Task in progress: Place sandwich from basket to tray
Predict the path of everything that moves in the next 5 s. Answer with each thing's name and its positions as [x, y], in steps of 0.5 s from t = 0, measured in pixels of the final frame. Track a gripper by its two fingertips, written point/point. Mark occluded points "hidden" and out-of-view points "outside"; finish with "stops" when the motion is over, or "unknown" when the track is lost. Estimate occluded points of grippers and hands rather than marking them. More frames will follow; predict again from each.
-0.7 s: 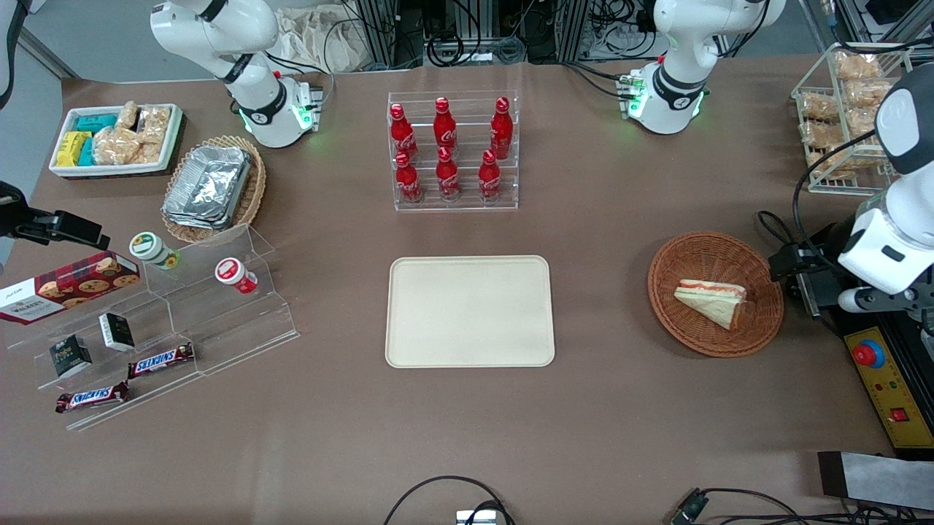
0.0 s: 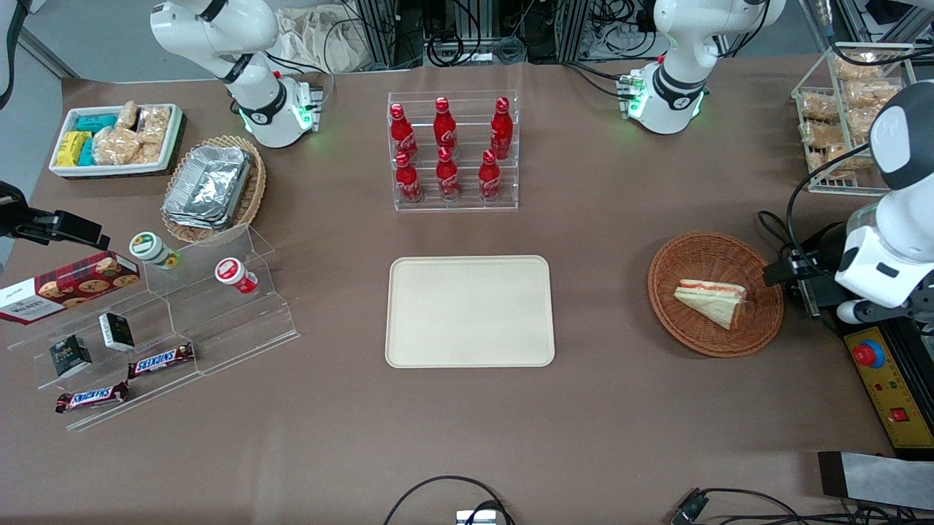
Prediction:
wrapped triangular sandwich: [712, 302] [712, 302] [712, 302] [712, 301] [711, 297] [725, 291] [765, 298] [685, 304] [611, 306] hidden hidden
gripper: [768, 281]/[821, 270] [757, 309]/[794, 286] [741, 312]/[770, 283] [721, 312]/[747, 285] [715, 307]/[736, 286] [731, 298]/[742, 288] [786, 296]/[796, 292] [678, 305]/[689, 305] [577, 327]/[586, 328] [532, 323]/[541, 323] [516, 317]/[535, 318]

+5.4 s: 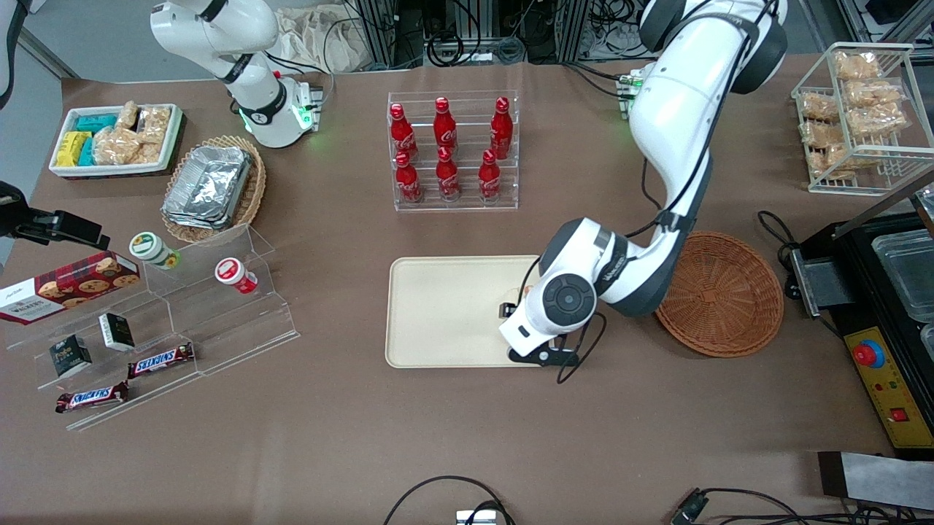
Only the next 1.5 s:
gripper: [514, 316]/[553, 319] [570, 290]/[618, 289] [632, 265]/[682, 261] [737, 261]/[790, 254]

